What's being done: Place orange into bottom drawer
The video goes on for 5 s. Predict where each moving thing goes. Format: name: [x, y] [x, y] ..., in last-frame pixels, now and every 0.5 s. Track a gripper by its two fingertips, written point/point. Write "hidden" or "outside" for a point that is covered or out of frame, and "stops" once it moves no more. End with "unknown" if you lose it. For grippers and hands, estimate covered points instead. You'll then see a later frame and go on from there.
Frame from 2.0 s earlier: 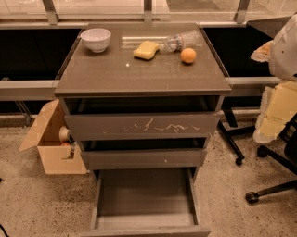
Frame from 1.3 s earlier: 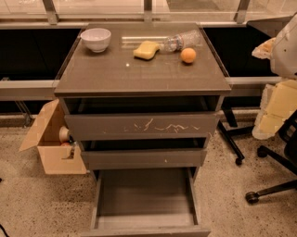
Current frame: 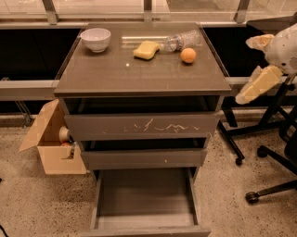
robot gripper: [239, 100]/[247, 42] [237, 98]/[247, 41] [228, 90]/[239, 38] [213, 79]/[231, 35] [202, 75]/[226, 36] [197, 73]/[222, 35] [189, 70]/[214, 34] [184, 67]/[212, 36] [181, 67]/[207, 40] [178, 67]/[201, 44] [179, 64]/[194, 47]

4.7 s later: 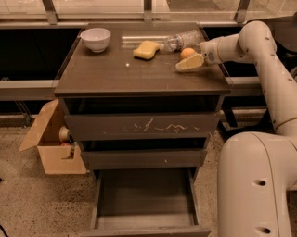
orange: [188, 56] [188, 55] [184, 56] [178, 57] [172, 58] [171, 59] [168, 67] [164, 79] [160, 97] [156, 113] [160, 134]
robot gripper: [177, 68]/[199, 45] [180, 62]/[192, 48] [177, 61]/[186, 49] [171, 62]/[180, 50] [165, 64]/[174, 50] [165, 65]/[174, 51] [162, 74]/[169, 58] [158, 88]/[163, 70] [154, 106]/[157, 88] [151, 122]/[153, 104] [155, 143]/[156, 124]

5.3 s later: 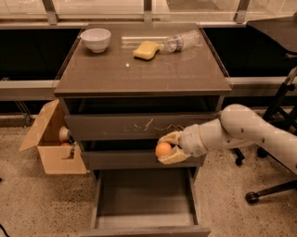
orange: [164, 150] [166, 167] [168, 172] [171, 177] [176, 186] [177, 189] [178, 189] [176, 190] [171, 191] [168, 193] [166, 193]
robot gripper: [159, 160]/[160, 141] [162, 176]/[162, 158] [164, 181]/[164, 164] [167, 185]/[167, 168] [173, 193]/[173, 177] [173, 197]/[173, 182] [174, 196]/[174, 181] [172, 197]/[173, 183] [168, 197]/[169, 184] [165, 199]/[167, 186] [163, 199]/[165, 187]

